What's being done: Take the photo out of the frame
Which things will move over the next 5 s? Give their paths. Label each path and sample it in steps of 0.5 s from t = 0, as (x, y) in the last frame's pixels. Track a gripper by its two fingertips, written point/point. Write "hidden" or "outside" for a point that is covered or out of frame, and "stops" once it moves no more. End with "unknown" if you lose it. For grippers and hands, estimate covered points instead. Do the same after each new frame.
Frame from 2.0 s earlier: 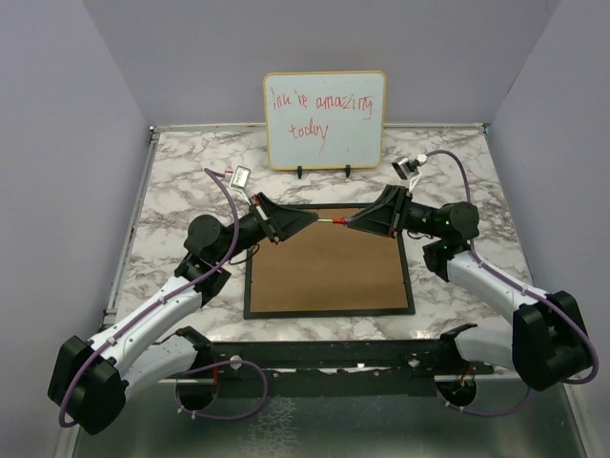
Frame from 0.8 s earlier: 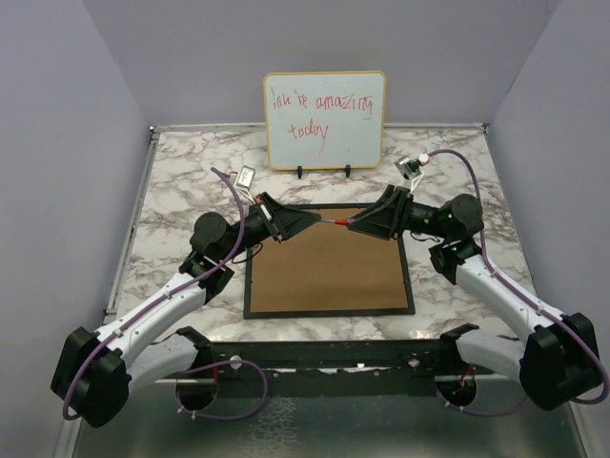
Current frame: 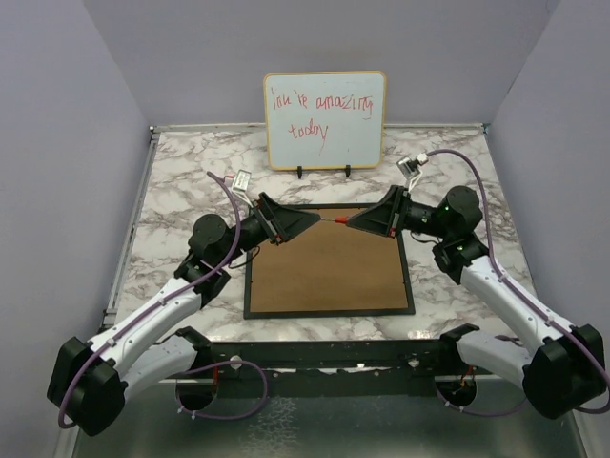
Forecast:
black picture frame with brown backing: (327, 259) (327, 259) (327, 259) (332, 257) (341, 253) stops
red-handled screwdriver: (347, 220) (354, 234) (331, 252) (324, 256) (328, 250) (322, 255) (310, 267) (304, 273) (304, 275) stops
robot's left gripper: (311, 217)/(318, 214) (257, 255)/(281, 241) (237, 288)/(260, 271) (237, 296)/(259, 282) (268, 289)/(280, 284) (261, 295)/(275, 289) (261, 296)/(279, 289) (267, 296)/(277, 292) (271, 298)/(276, 296) stops
robot's right gripper: (348, 220)/(348, 220) (356, 234)/(359, 235) (329, 256)/(333, 257) (325, 251)/(329, 252) (334, 243)/(339, 245) (318, 255)/(322, 256) (311, 267)/(314, 268) (307, 272)/(310, 273) (306, 274)/(309, 274) stops

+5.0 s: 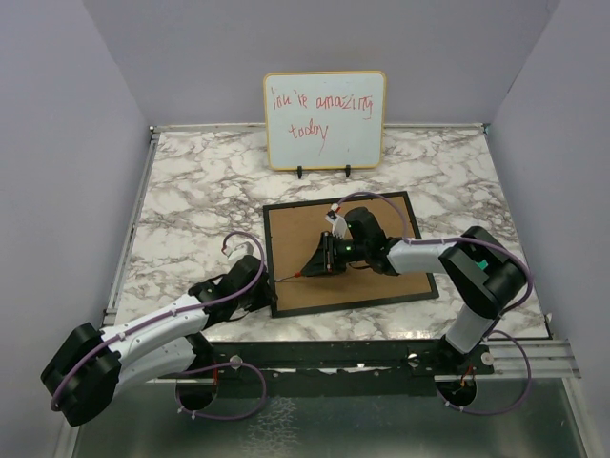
red-handled screwdriver: (299, 274) (298, 274) (297, 274) (296, 272) (293, 270) (297, 274) (292, 270) (288, 268) stops
robot's right gripper: (303, 274)/(305, 274) (302, 274)/(305, 275) (301, 273)/(304, 274) (300, 271)/(303, 271) (295, 269)/(299, 269) (300, 273)/(303, 274) (294, 266)/(297, 267) (288, 265)/(292, 264) (282, 264)/(287, 263) (277, 263)/(282, 262) (278, 264)/(283, 263)

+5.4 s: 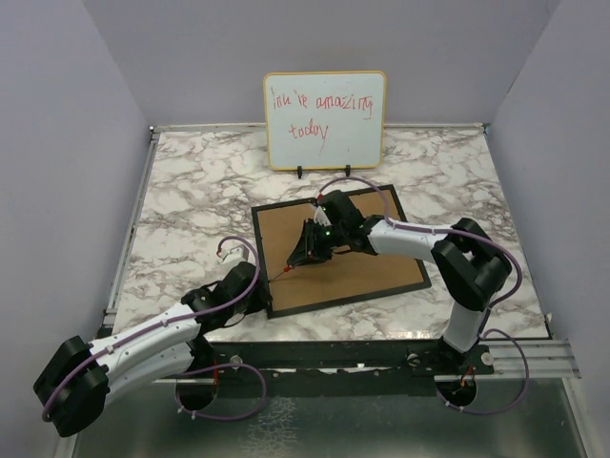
red-handled screwdriver: (290, 267) (283, 266) (276, 266) (283, 257) (296, 241) (303, 233) (311, 234) (307, 244) (298, 256) (289, 268) (284, 268)
robot's left gripper: (267, 299)/(271, 298) (267, 299)/(271, 298) (267, 299)/(270, 298) (266, 300)/(269, 298) (264, 300)/(271, 297) (248, 284)/(276, 272) (240, 272)/(263, 262) (250, 269)/(264, 263) (259, 261)/(262, 260) stops
robot's right gripper: (290, 263)/(294, 264) (281, 263)/(286, 262) (274, 263)/(279, 262) (271, 264)/(276, 263) (297, 232)/(302, 232) (304, 228)/(309, 229) (312, 227)/(316, 228) (307, 258)/(312, 259) (291, 267)/(295, 267) (289, 264)/(293, 264) (285, 266)/(289, 266)

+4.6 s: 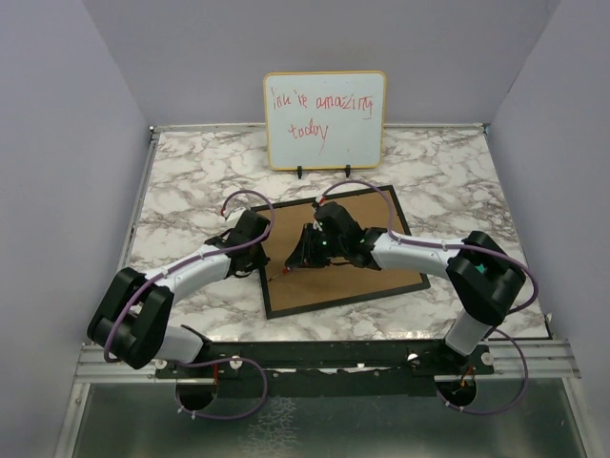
black picture frame with brown backing: (335, 249) (334, 249) (334, 249) (334, 249) (338, 250) (349, 253) stops
red-handled screwdriver: (289, 268) (283, 268) (277, 267) (273, 268) (288, 264) (320, 243) (307, 239) (297, 238) stops
robot's left gripper: (260, 261)/(262, 260) (260, 261)/(262, 260) (260, 260)/(262, 259) (260, 260)/(262, 259) (262, 260)/(265, 259) (275, 268)/(278, 268) (269, 276)/(280, 273) (269, 283)/(279, 279) (271, 282)/(280, 278) stops
robot's right gripper: (289, 264)/(293, 264) (285, 265)/(289, 266) (275, 264)/(280, 263) (270, 266)/(275, 265) (291, 255)/(296, 255) (323, 238)/(327, 240) (302, 233)/(306, 234) stops

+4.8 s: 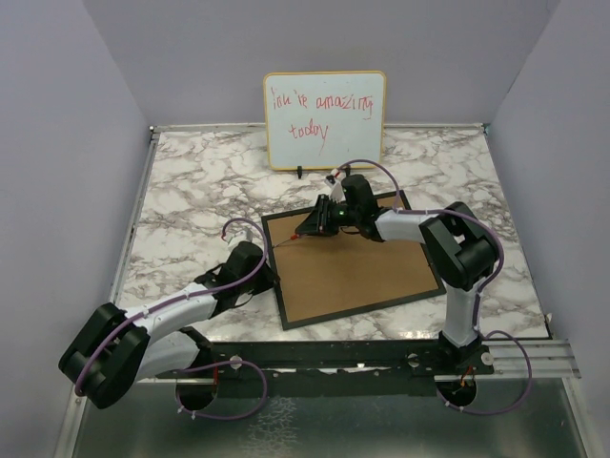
black picture frame with brown backing: (348, 256) (348, 256) (348, 256) (348, 256) (344, 251) (339, 246) (338, 242) (349, 251) (352, 255) stops

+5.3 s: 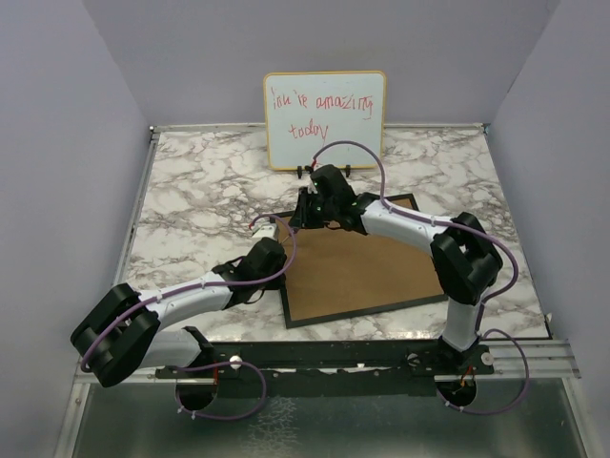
red-handled screwdriver: (293, 230) (292, 230) (298, 233) (305, 236) (309, 237) (313, 235) (313, 235) (311, 236) (312, 239) (312, 239) (305, 233)
robot's right gripper: (290, 226)/(295, 226) (290, 227)/(294, 227) (305, 232)/(308, 233) (306, 231)/(309, 233) (310, 231)/(313, 232) (316, 226)/(319, 228) (310, 229)/(313, 230) (311, 230)/(314, 232) (312, 234)/(315, 234) (311, 233)/(314, 234) (301, 223)/(304, 223)

